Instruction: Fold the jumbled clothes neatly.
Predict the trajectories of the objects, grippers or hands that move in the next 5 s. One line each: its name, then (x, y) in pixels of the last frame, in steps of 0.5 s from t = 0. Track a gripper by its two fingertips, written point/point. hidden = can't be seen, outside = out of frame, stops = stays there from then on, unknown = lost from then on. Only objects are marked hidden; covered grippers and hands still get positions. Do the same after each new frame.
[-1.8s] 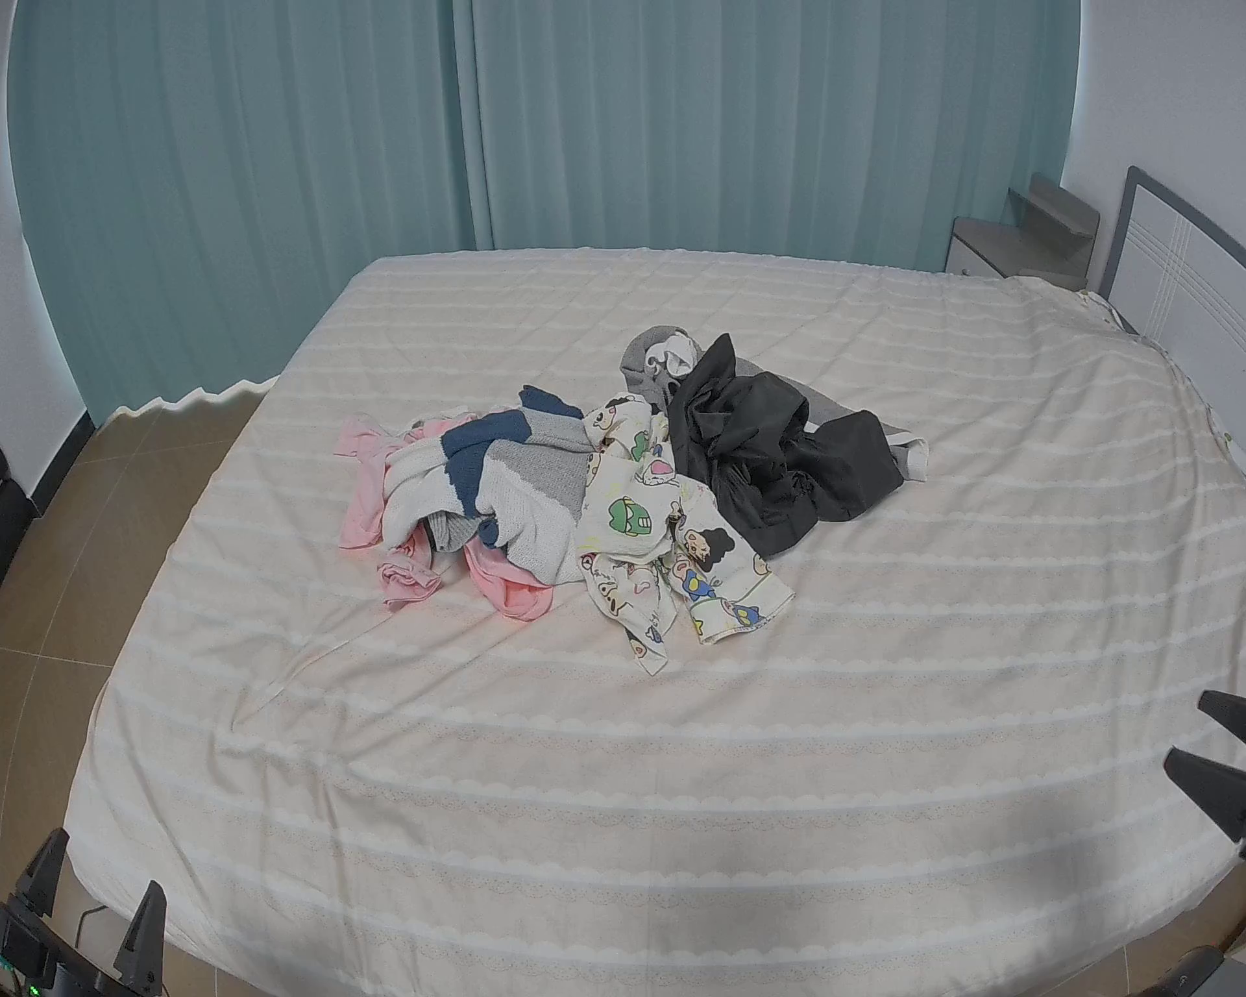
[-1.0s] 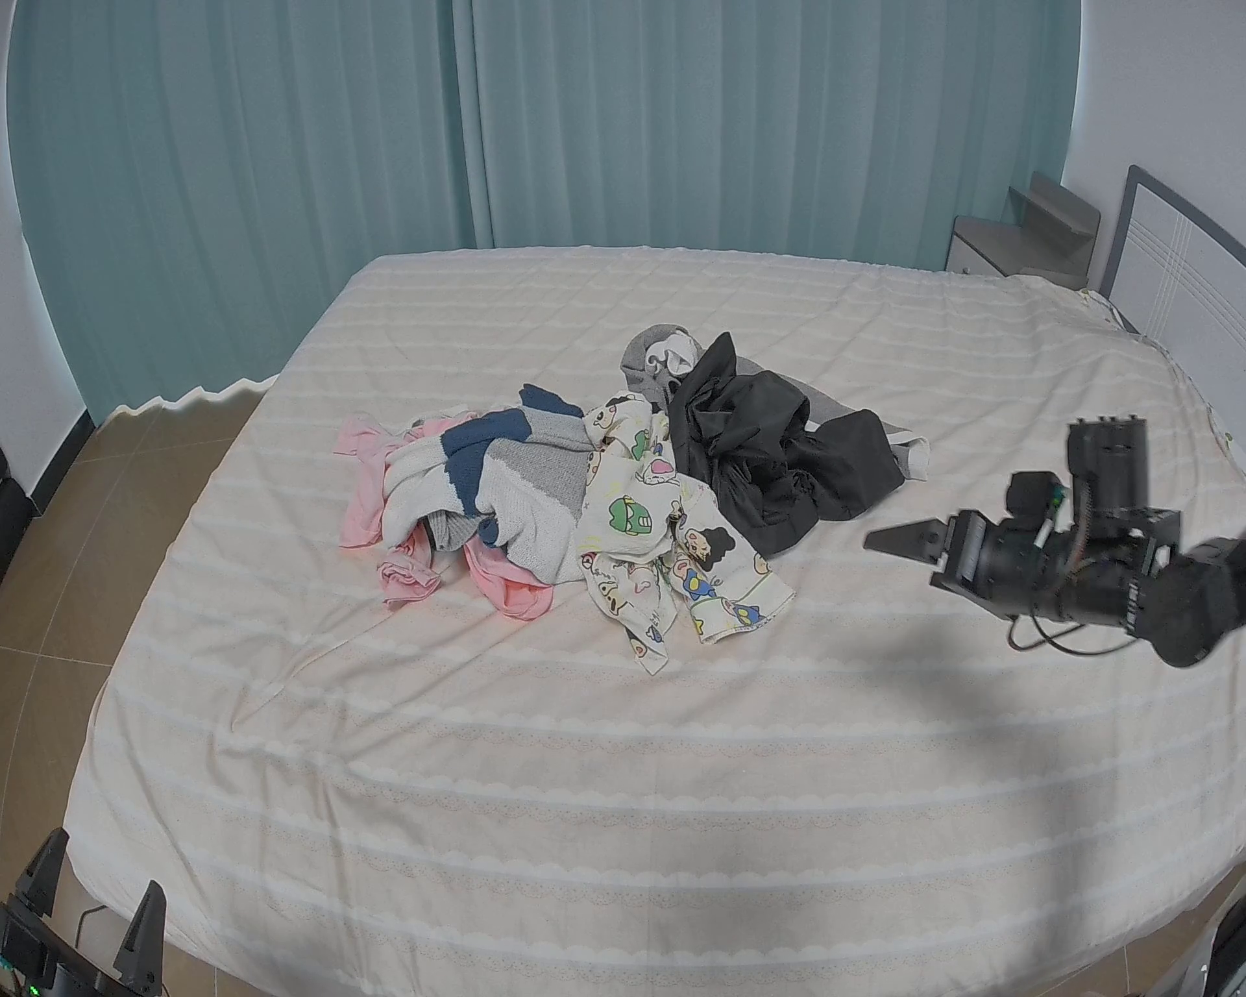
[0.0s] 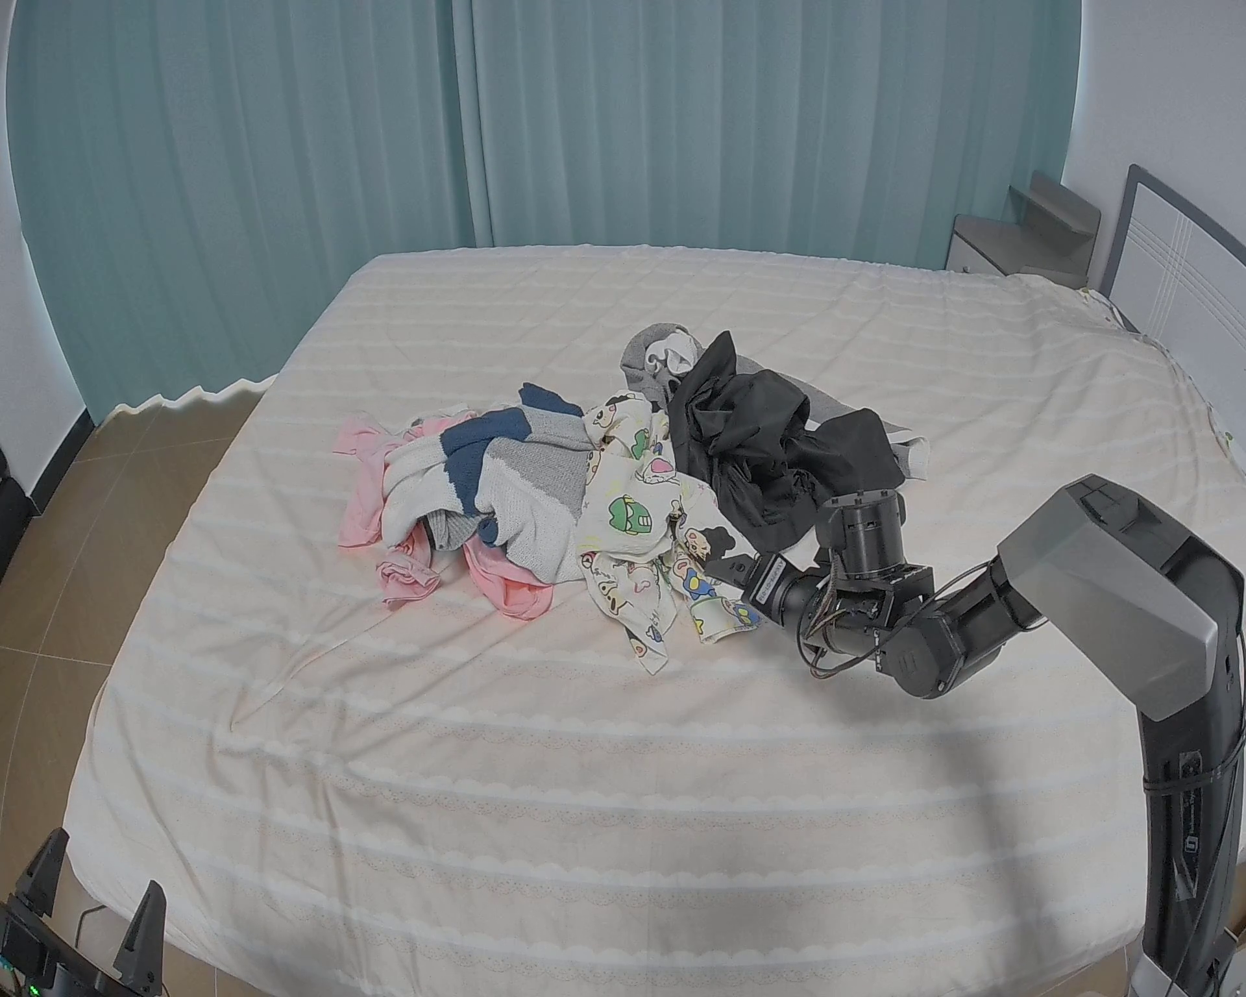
cream cartoon-print pajama shirt: (666, 534) (666, 534) (666, 534) (666, 534) (660, 532) (656, 532) (660, 534) (699, 574) (743, 622) (769, 641) (781, 641)
left gripper: (60, 830)/(156, 882) (60, 830)/(156, 882) (60, 830)/(156, 882) (60, 830)/(156, 882) (60, 830)/(156, 882) (60, 830)/(156, 882) (60, 830)/(156, 882) (60, 830)/(156, 882) (60, 827)/(157, 885) (78, 804)/(172, 897) (109, 768)/(197, 914)
right gripper: (703, 567)/(742, 553) (683, 572)/(722, 559) (676, 584)/(713, 572) (674, 588)/(703, 578) (693, 594)/(701, 586) (709, 609)/(716, 602) (755, 639)/(763, 631) (818, 715)/(827, 707) (887, 737)/(897, 729) (920, 707)/(930, 699) (928, 641)/(939, 634)

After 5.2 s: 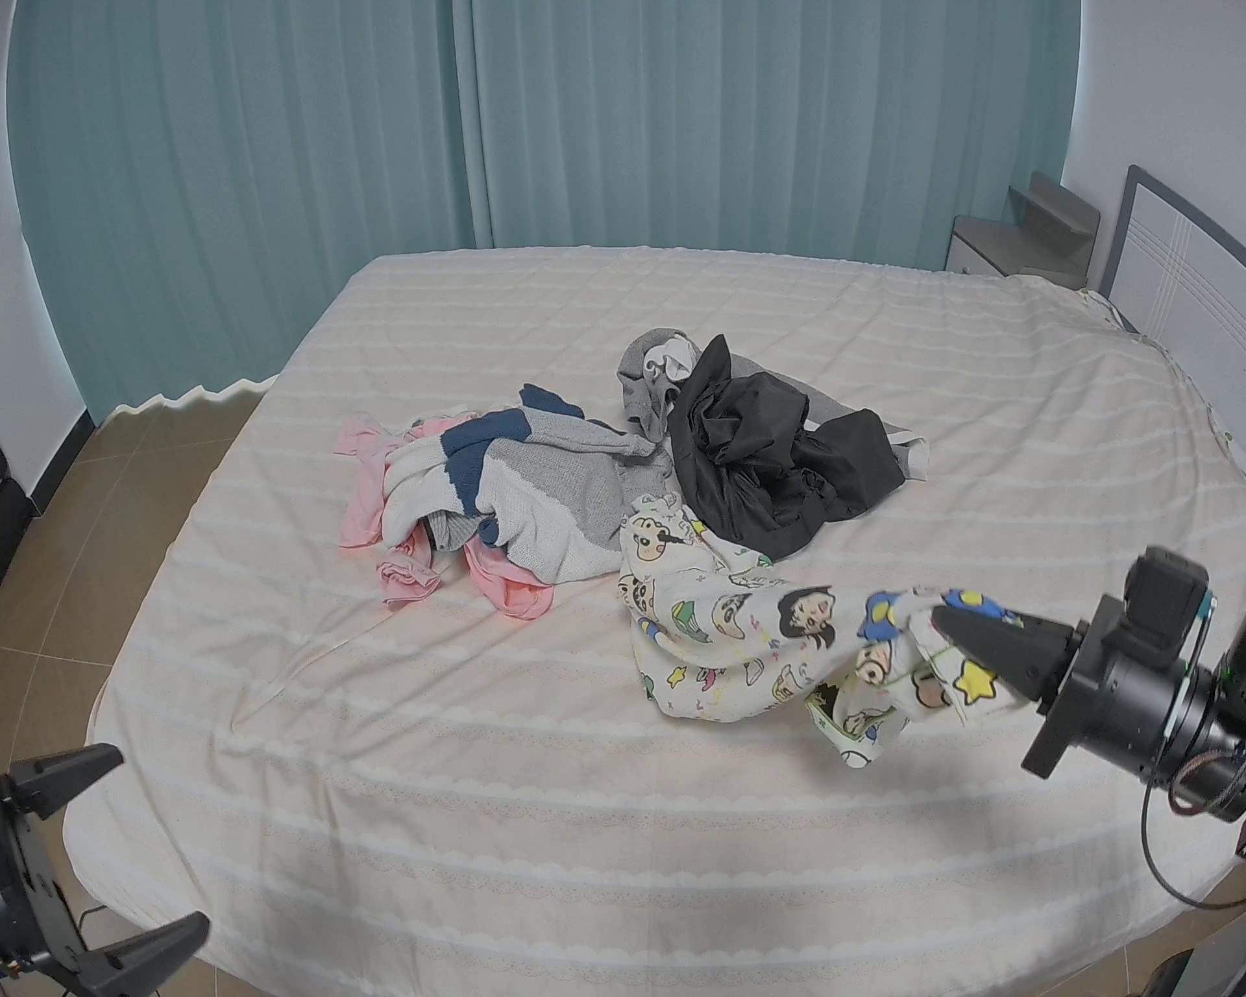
cream cartoon-print pajama shirt: (786, 641) (742, 592) (582, 563) (594, 551) (614, 538) (635, 524) (665, 529) (697, 538) (729, 547) (742, 574) (687, 532)
left gripper: (121, 754)/(206, 921) (370, 892)/(347, 996) (440, 851)/(518, 985) (448, 746)/(561, 845) (452, 755)/(564, 838) (457, 764)/(568, 831) (472, 760)/(556, 809) (489, 754)/(540, 783) (507, 747)/(525, 757) (428, 635)/(448, 648) (286, 423)/(306, 450)
right gripper: (931, 615)/(942, 608) (720, 362)/(734, 352) (549, 251)/(565, 239) (520, 216)/(537, 204) (553, 187)/(571, 175) (587, 158)/(605, 146) (649, 165)/(666, 154) (718, 182)/(734, 172) (786, 199)/(802, 189) (882, 263)/(896, 255) (1003, 255)/(1014, 247)

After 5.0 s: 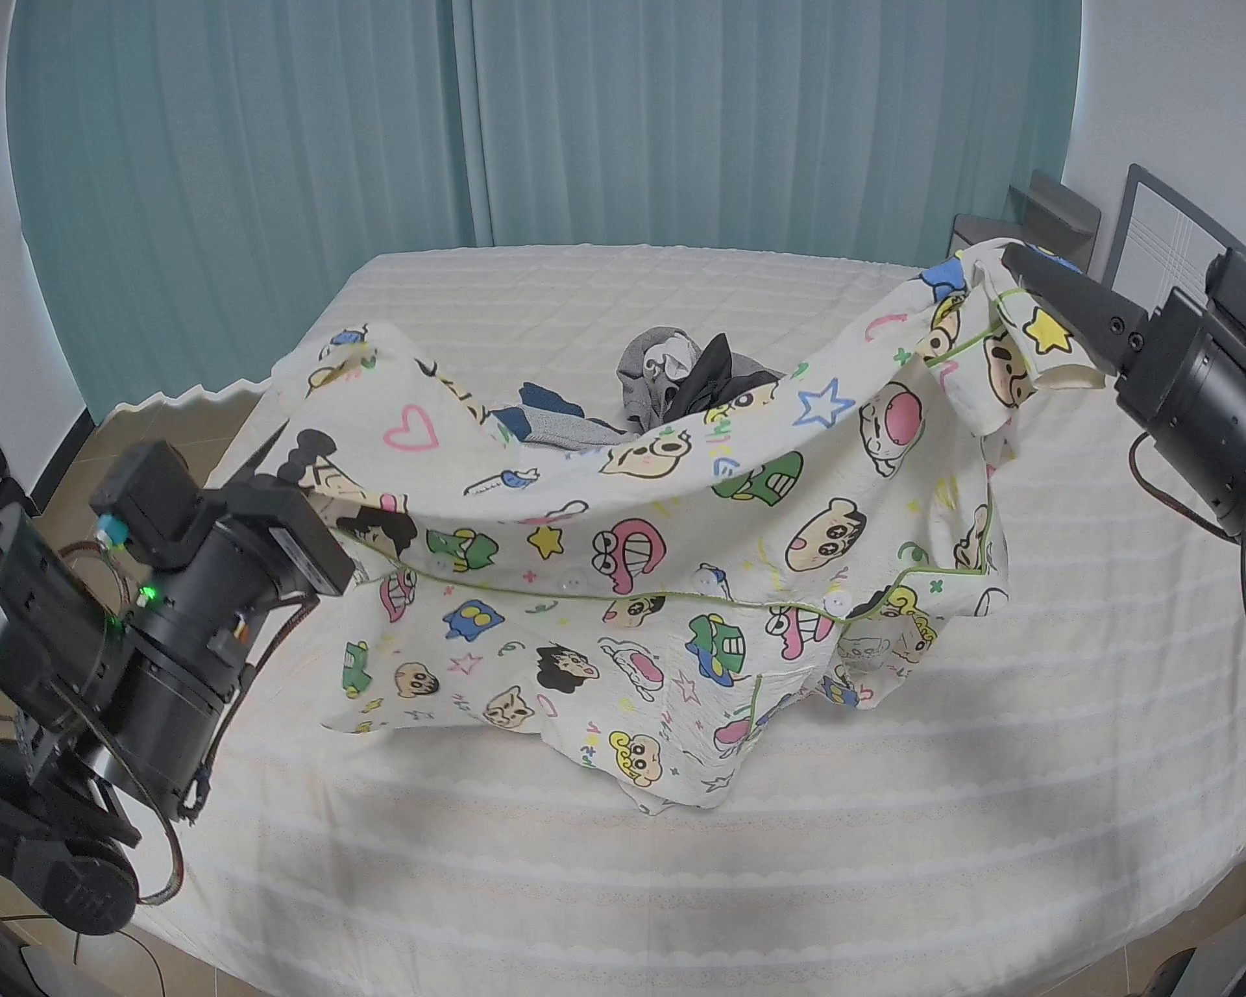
cream cartoon-print pajama shirt: (687, 532) (656, 463) (659, 473) (665, 453) (671, 457) (668, 454) (670, 456) (676, 463) (673, 455) stops
left gripper: (286, 423)/(306, 450) (127, 351)/(162, 356) (128, 381)/(157, 394) (127, 391)/(154, 403) (111, 388)/(141, 398) (111, 388)/(142, 399) (113, 389)/(142, 399) (113, 389)/(142, 399) (114, 392)/(146, 402) (122, 396)/(153, 408) (127, 402)/(158, 415)
right gripper: (1003, 255)/(1014, 247) (1075, 228)/(1086, 220) (1118, 205)/(1130, 199) (1140, 190)/(1151, 184) (1154, 169)/(1166, 165) stops

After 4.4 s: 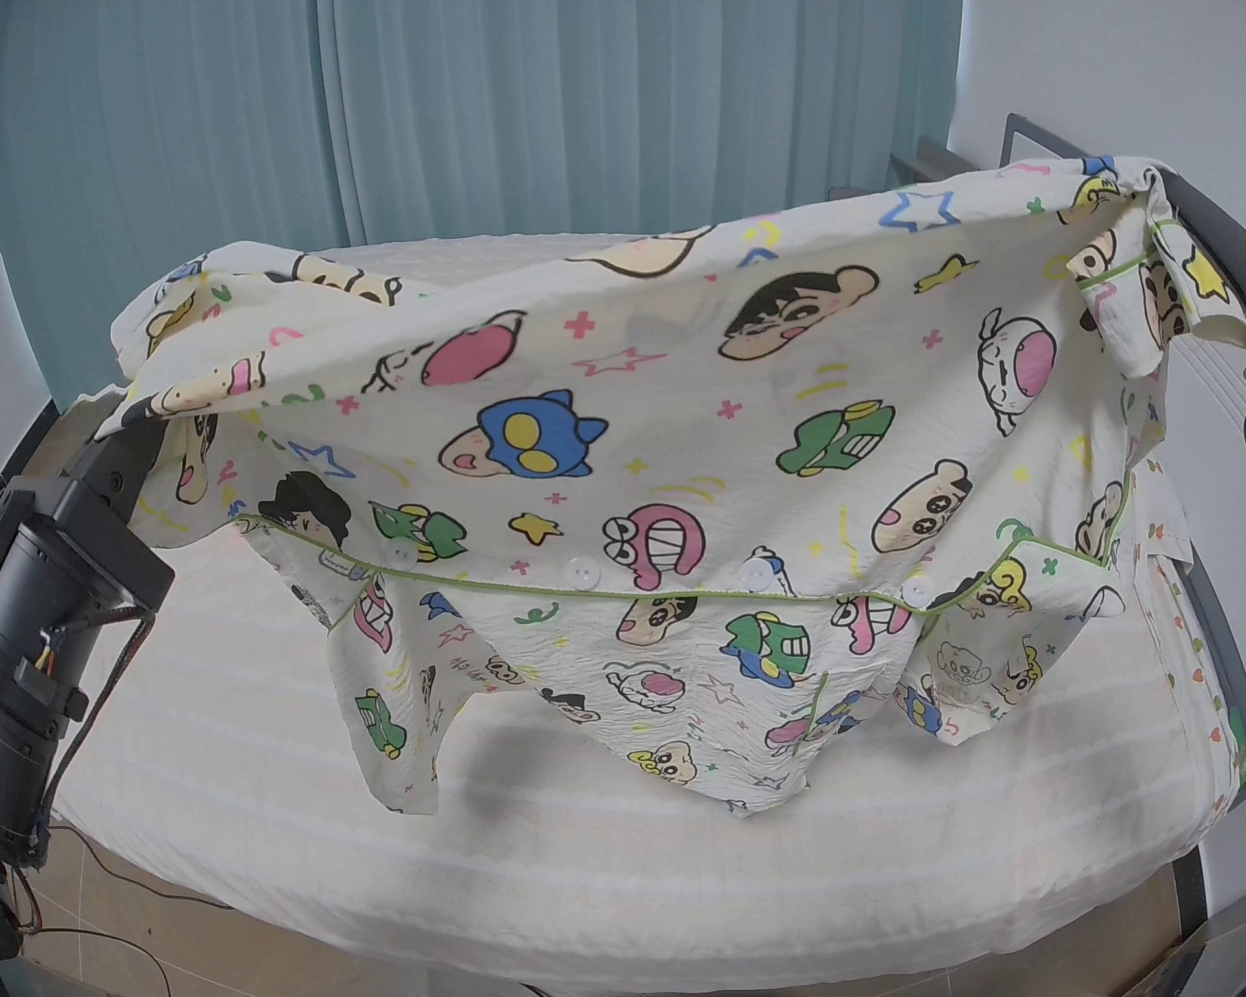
cream cartoon-print pajama shirt: (679, 462) (682, 457) (684, 452) (701, 497) (726, 574) (726, 611) (726, 647) (727, 684) (730, 724) (728, 756) (723, 769)
left gripper: (121, 395)/(152, 407) (126, 401)/(157, 413) (130, 407)/(162, 420) (153, 445)/(183, 461) (187, 506)/(214, 524) (243, 543)/(271, 559) (300, 580)/(328, 595) (355, 609)/(384, 622) (408, 607)/(432, 619) (457, 619)/(477, 632) (488, 636)/(504, 649)
right gripper: (1155, 173)/(1166, 167) (1159, 175)/(1171, 169) (1164, 177)/(1176, 171) (1182, 210)/(1193, 204) (1207, 265)/(1219, 259) (1158, 316)/(1169, 310) (1110, 366)/(1120, 361) (1063, 413)/(1072, 408) (1023, 446)/(1031, 440) (987, 483)/(995, 477) (955, 519)/(963, 513)

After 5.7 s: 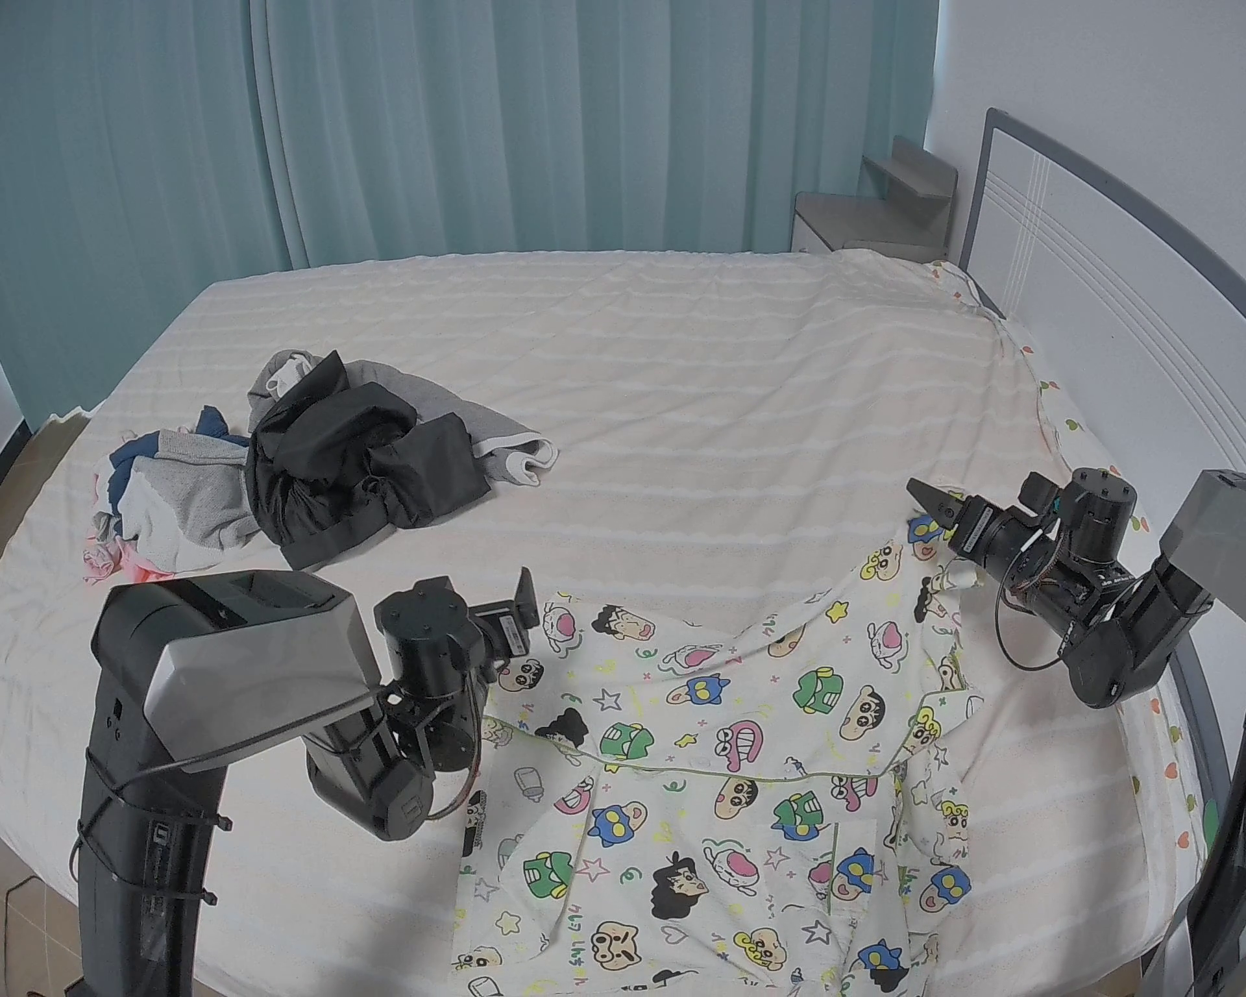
left gripper: (444, 604)/(526, 569) (424, 603)/(508, 577) (469, 641)/(542, 639) (547, 763)/(615, 787) (532, 803)/(603, 828) (520, 838)/(594, 862) (525, 852)/(585, 867) (532, 854)/(546, 862) (504, 810)/(516, 818) (455, 788)/(482, 798) (433, 754)/(485, 757)
right gripper: (907, 483)/(954, 497) (983, 469)/(1032, 487) (1068, 463)/(1114, 484) (1139, 479)/(1182, 500) (1145, 487)/(1188, 508) (1151, 493)/(1193, 514) stops

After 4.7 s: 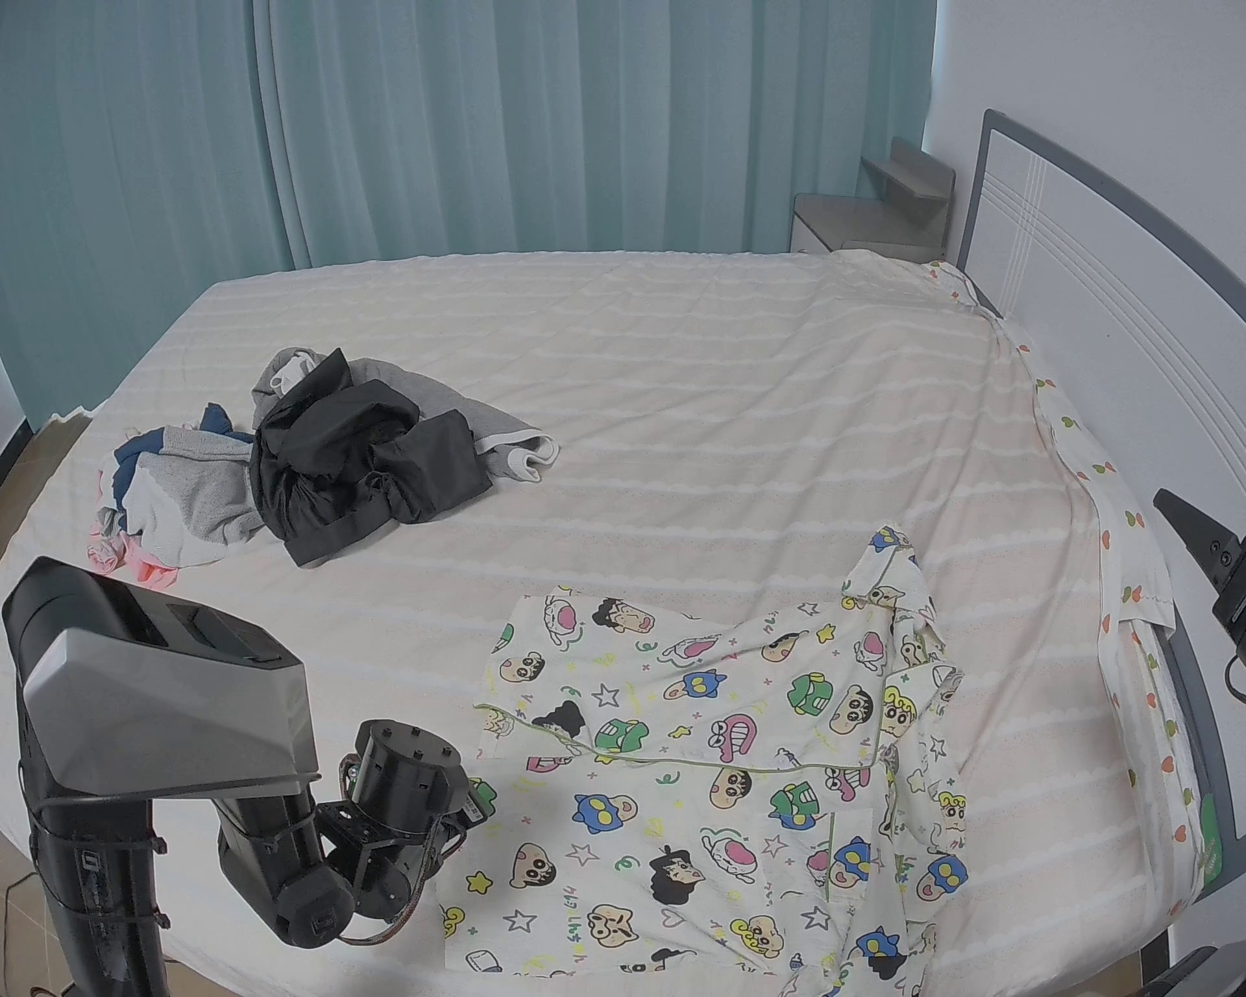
left gripper: (438, 787)/(475, 798) (429, 732)/(492, 730) (430, 687)/(513, 676) (459, 689)/(538, 682) (469, 699)/(523, 695) (479, 709)/(507, 708) (484, 712)/(501, 714) (460, 685)/(528, 668) (465, 685)/(525, 671) (480, 695)/(512, 690) (481, 709)/(496, 709)

